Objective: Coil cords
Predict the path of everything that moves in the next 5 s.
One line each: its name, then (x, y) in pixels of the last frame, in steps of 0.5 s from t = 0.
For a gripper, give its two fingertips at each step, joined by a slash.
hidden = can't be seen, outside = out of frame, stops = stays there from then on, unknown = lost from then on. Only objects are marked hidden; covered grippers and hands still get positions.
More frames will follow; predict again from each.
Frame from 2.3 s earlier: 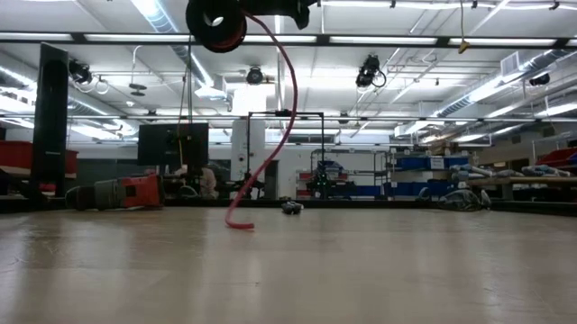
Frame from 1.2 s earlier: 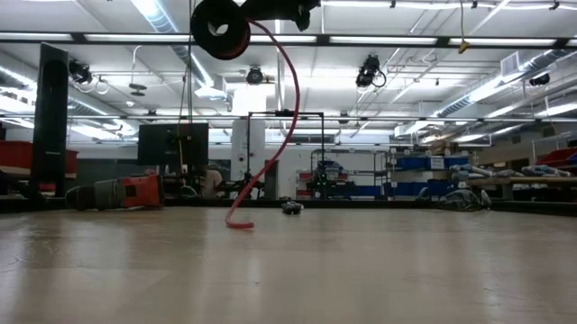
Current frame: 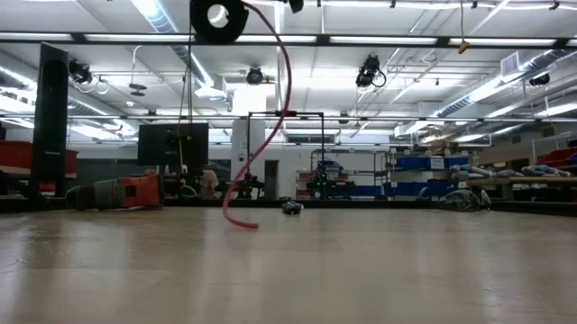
black spool: (219, 16) (206, 1) hidden hidden hidden hidden hidden hidden (220, 1) hidden hidden
red cord: (262, 106) (261, 83) (255, 45) (249, 70) (249, 81) (257, 69) (265, 57) (264, 52) (254, 54) (254, 51) (254, 47)

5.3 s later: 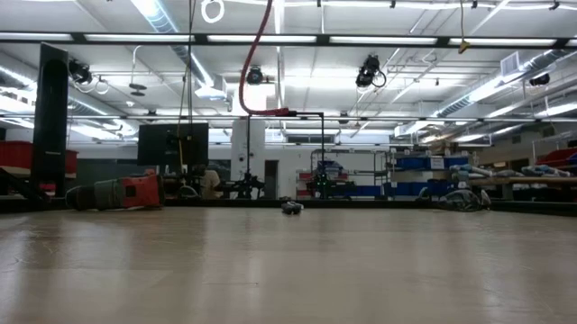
red cord: (253, 45) (256, 37) (259, 30) (261, 27) (270, 37) (281, 48) (274, 50) (267, 52) (271, 57) stops

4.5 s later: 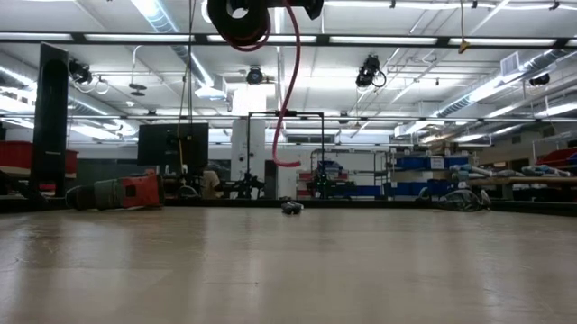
black spool: (238, 15) (238, 14) (248, 18) (258, 22) (269, 29) (287, 46) (288, 47) (291, 21) (294, 3) hidden hidden
red cord: (271, 59) (272, 59) (281, 65) (290, 71) (300, 79) (311, 94) (308, 91) (312, 57) (309, 28) (293, 14) (284, 2)
left gripper: outside outside outside outside (258, 10)/(250, 22) (275, 24)/(266, 36) (279, 26)/(268, 37) outside outside outside outside
right gripper: (266, 6)/(267, 1) (266, 5)/(267, 0) outside outside outside (321, 23)/(314, 14) (325, 24)/(317, 16) outside outside outside outside

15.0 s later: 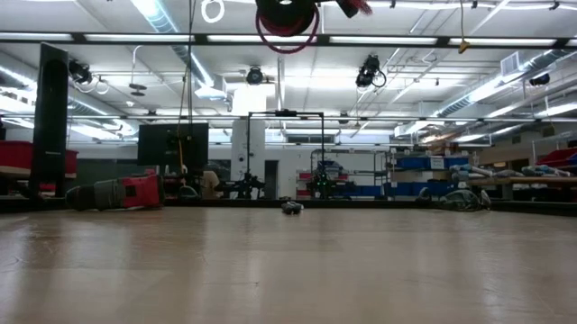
black spool: (286, 8) (287, 16) (287, 17) (287, 16) (283, 13) (279, 11) (274, 12) (289, 10) (293, 2) stops
red cord: (299, 20) (301, 27) (301, 29) (301, 29) (298, 25) (293, 23) (292, 23) (305, 20) (306, 9) (300, 4) (305, 4)

